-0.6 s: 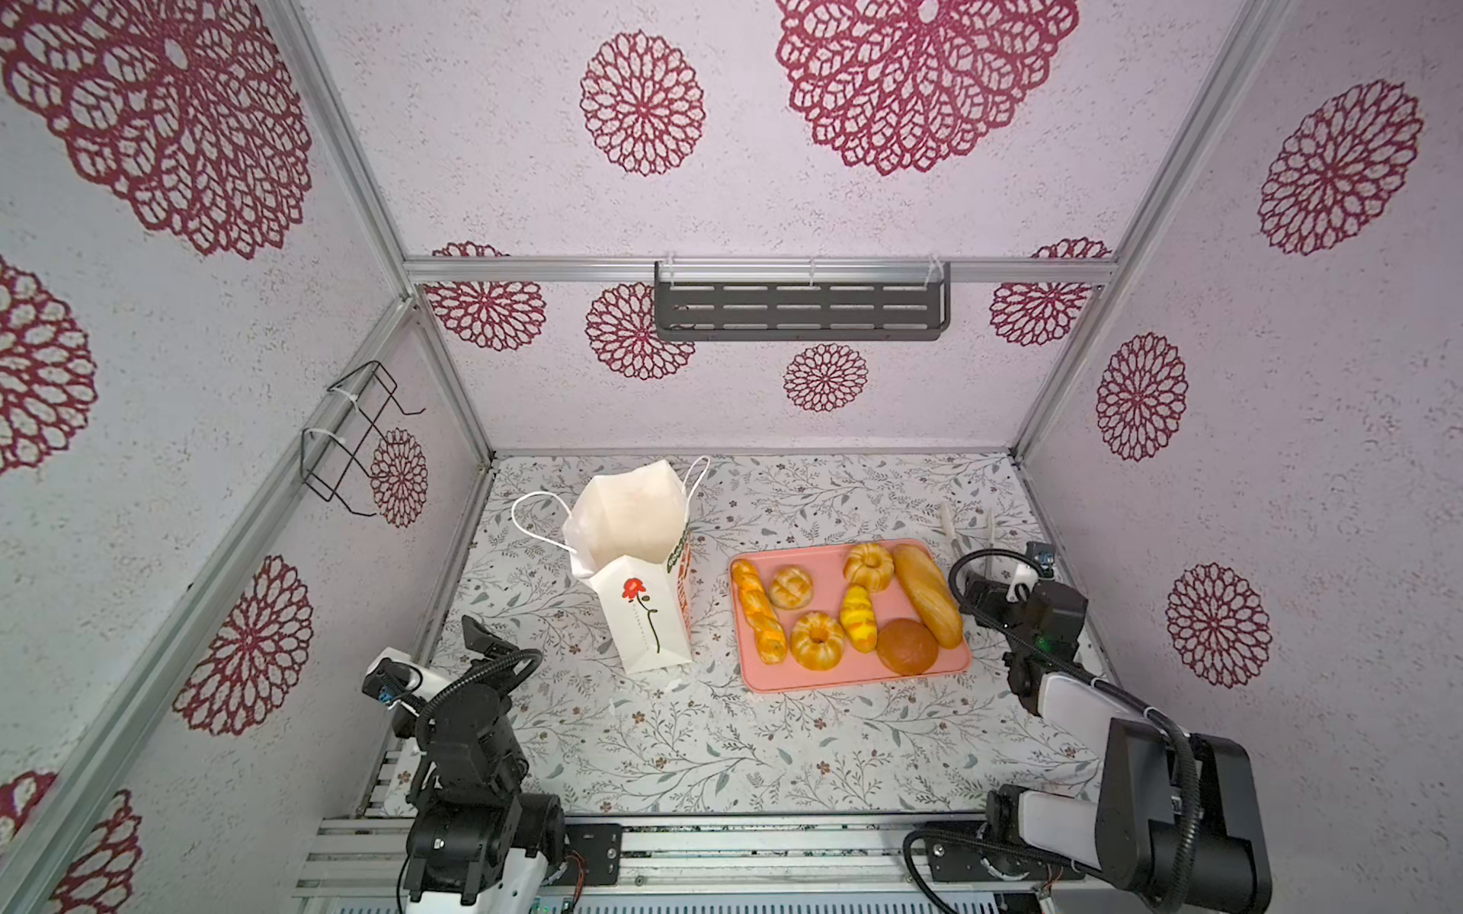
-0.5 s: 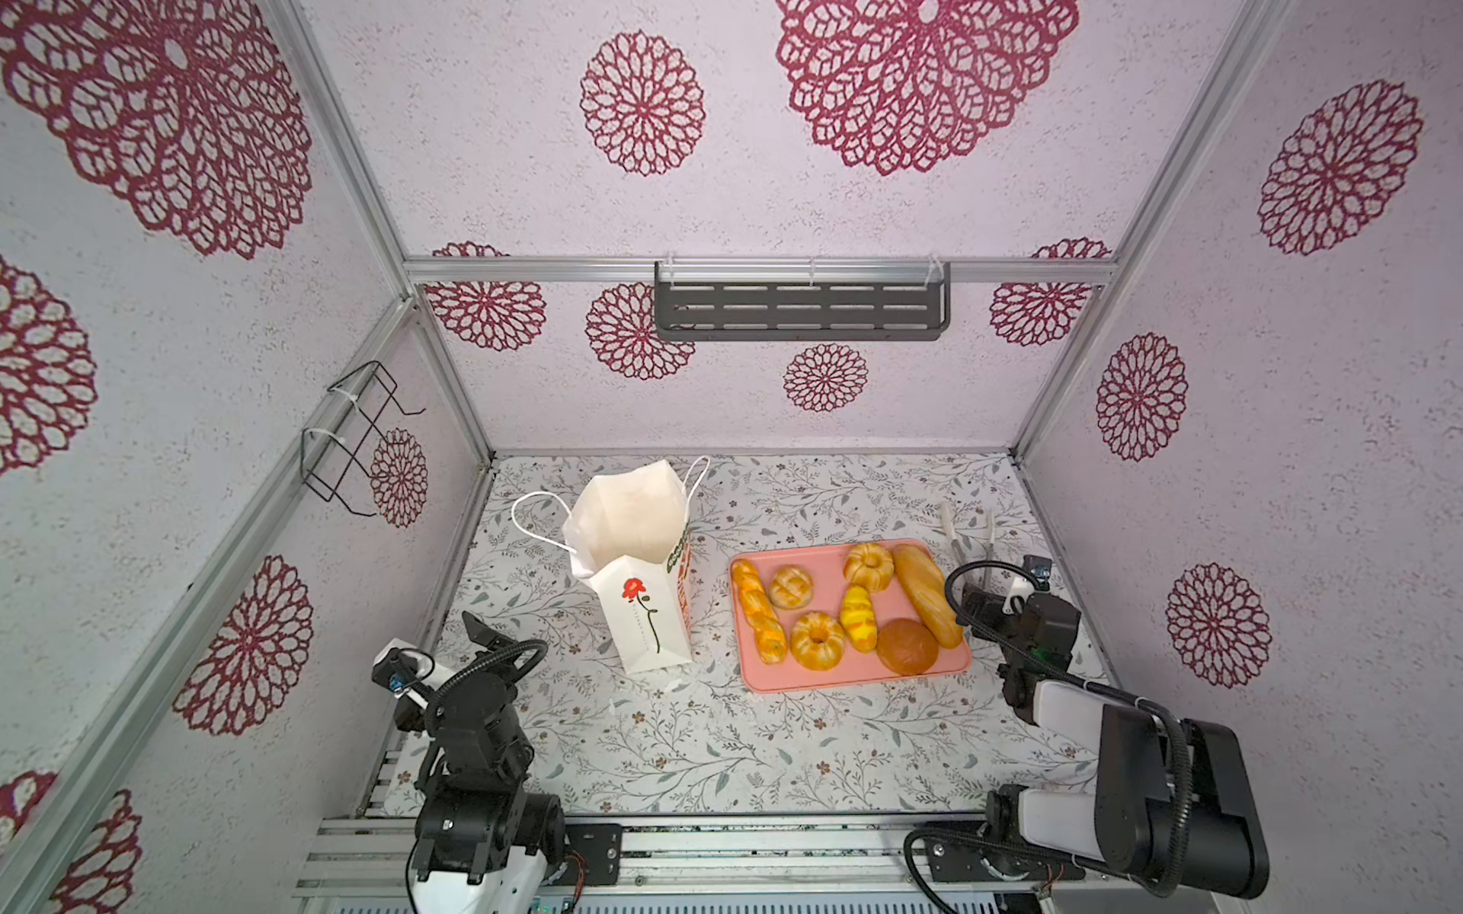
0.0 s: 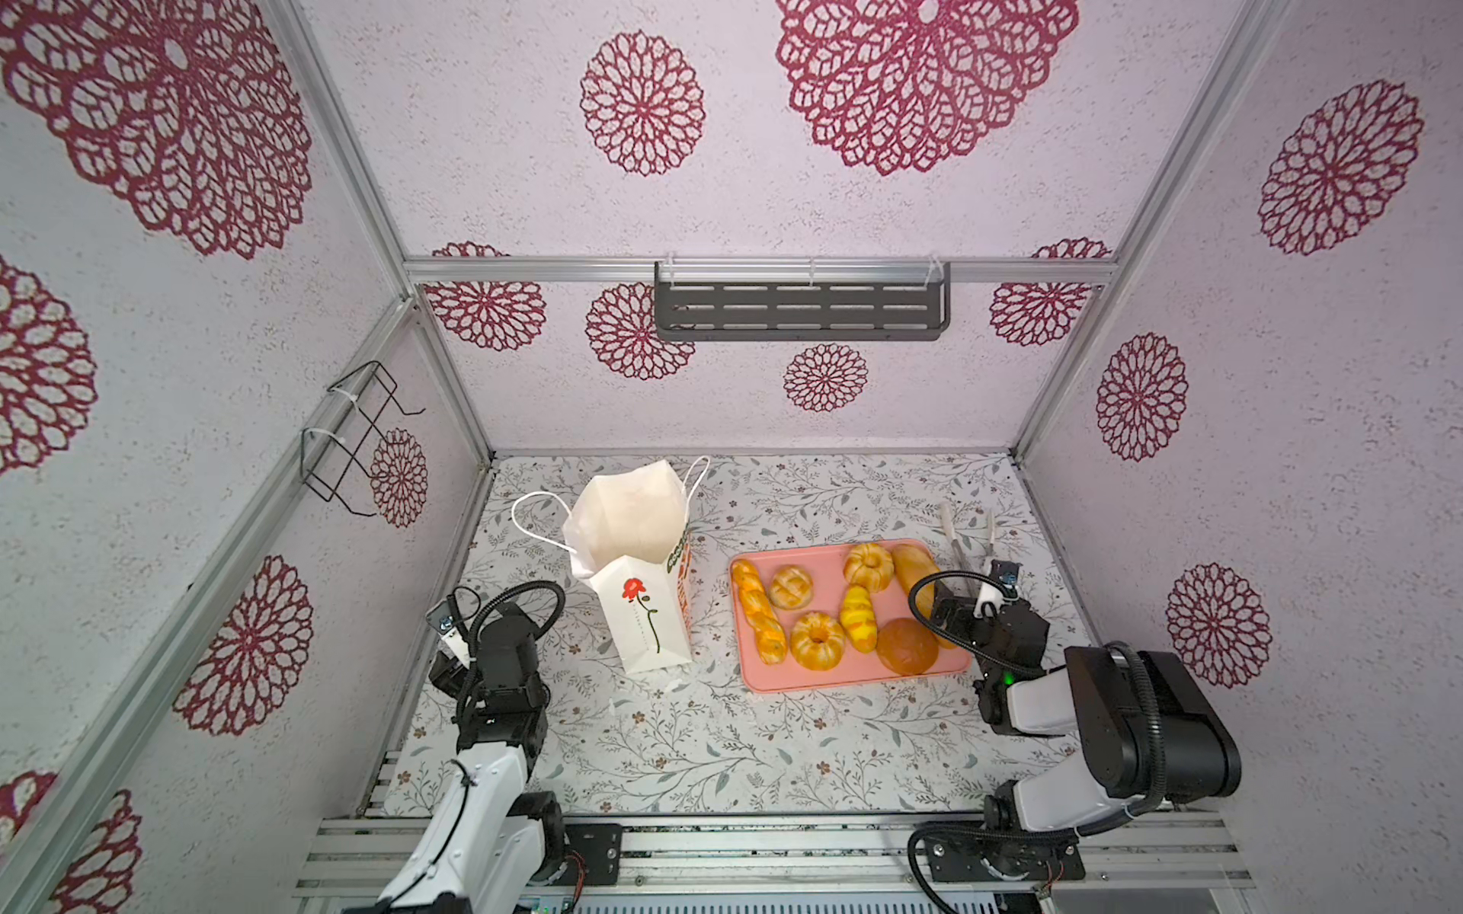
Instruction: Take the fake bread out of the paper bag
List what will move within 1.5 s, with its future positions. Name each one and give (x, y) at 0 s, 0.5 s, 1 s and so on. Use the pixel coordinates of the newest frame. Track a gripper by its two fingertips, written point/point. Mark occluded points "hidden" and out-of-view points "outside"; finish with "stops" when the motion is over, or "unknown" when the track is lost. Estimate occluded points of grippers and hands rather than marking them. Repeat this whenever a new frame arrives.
robot's left gripper: (443, 654)/(494, 608) (465, 595)/(517, 565) (512, 569)/(567, 556) (507, 568)/(563, 554)

